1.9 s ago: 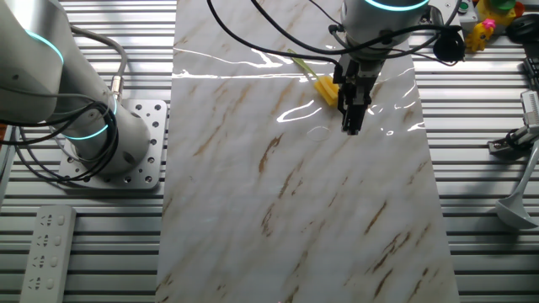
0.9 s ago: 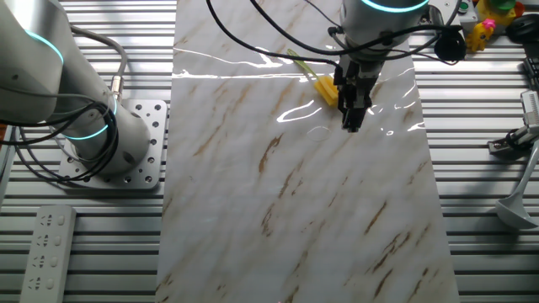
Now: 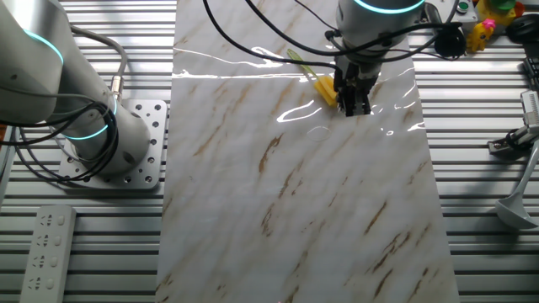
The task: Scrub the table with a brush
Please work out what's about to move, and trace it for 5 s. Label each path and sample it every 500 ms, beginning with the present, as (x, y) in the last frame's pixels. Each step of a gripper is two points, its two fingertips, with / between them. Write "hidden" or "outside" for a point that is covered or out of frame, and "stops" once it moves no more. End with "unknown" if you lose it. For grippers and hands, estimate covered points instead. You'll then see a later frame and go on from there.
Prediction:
gripper: (343, 108)/(344, 109) (343, 109)/(343, 109) (343, 109)/(343, 109) (343, 108)/(343, 108) (344, 108)/(344, 108) (344, 110)/(344, 110) (361, 117)/(361, 117) (366, 121)/(366, 121) (366, 121)/(366, 121) (362, 108)/(364, 110) (350, 91)/(360, 102)

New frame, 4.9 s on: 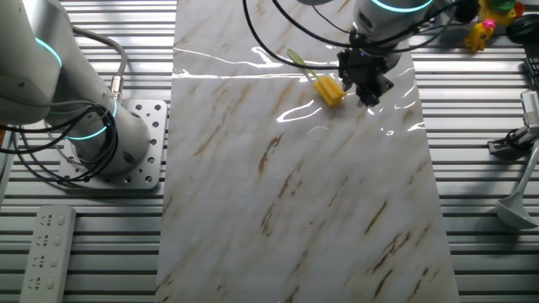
gripper: (350, 92)/(358, 101) (348, 91)/(361, 103) (341, 82)/(354, 93) (333, 75)/(345, 86) (332, 76)/(346, 86) (327, 68)/(341, 76) (323, 65)/(337, 72) (323, 66)/(338, 71) (312, 61)/(335, 64) (304, 61)/(328, 62) (303, 61)/(326, 64)

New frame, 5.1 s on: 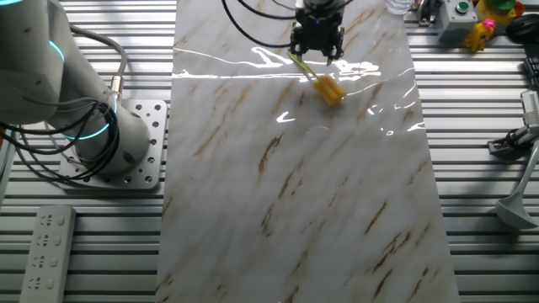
yellow sponge brush with green handle: (319, 81) (319, 81) (319, 81) (319, 81) (319, 81) (319, 81) (318, 81) (314, 83) (307, 85) (300, 85) (303, 87)
gripper: (303, 63)/(326, 66) (301, 66)/(324, 67) (294, 68)/(317, 70) (294, 69)/(317, 70) (292, 68)/(315, 69) (292, 67)/(315, 69) (291, 68)/(314, 70) (295, 70)/(311, 72) (298, 71)/(308, 72) (304, 71)/(305, 71) (307, 69)/(309, 70)

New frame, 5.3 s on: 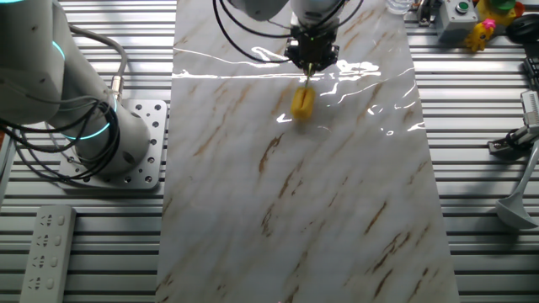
yellow sponge brush with green handle: (306, 89) (304, 89) (306, 91) (314, 97) (317, 100) (317, 101) (318, 107) (323, 105) (324, 109) stops
gripper: (309, 75)/(310, 75) (309, 75)/(310, 75) (309, 75)/(310, 75) (316, 84)/(317, 84) (318, 87)/(319, 86) (318, 86)/(319, 86) (319, 91)/(321, 91) (324, 89)/(325, 89) (326, 88)/(327, 88) (326, 96)/(328, 96) (324, 93)/(325, 93)

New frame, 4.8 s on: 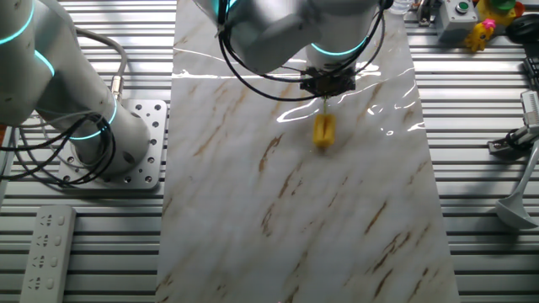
yellow sponge brush with green handle: (324, 115) (320, 103) (323, 99) (326, 108) (322, 118) (321, 119) (318, 108) (320, 106) (321, 104) (323, 103) (323, 109)
gripper: (325, 96)/(326, 96) (322, 85)/(323, 85) (325, 82)/(327, 82) (328, 92)/(329, 92) (321, 99)/(323, 99) (320, 99)/(322, 99) (319, 88)/(321, 88) (324, 83)/(325, 83) (326, 83)/(327, 83) (323, 85)/(325, 85) (323, 92)/(325, 92)

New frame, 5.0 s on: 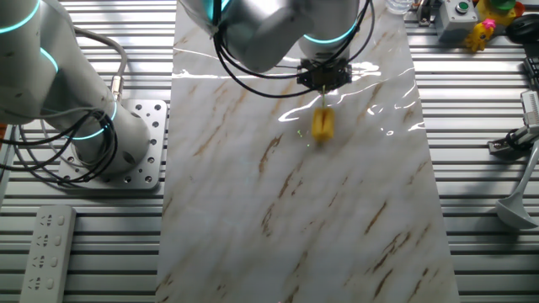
yellow sponge brush with green handle: (323, 109) (324, 114) (322, 115) (320, 106) (321, 99) (322, 94) (322, 95) (320, 101) (316, 108) (307, 109) (304, 106)
gripper: (323, 92)/(325, 92) (323, 99)/(324, 99) (321, 97)/(323, 97) (319, 89)/(321, 89) (326, 82)/(327, 82) (327, 76)/(328, 76) (326, 77)/(327, 77) (322, 84)/(323, 84) (317, 91)/(318, 91) (308, 90)/(310, 90) (305, 89)/(306, 89)

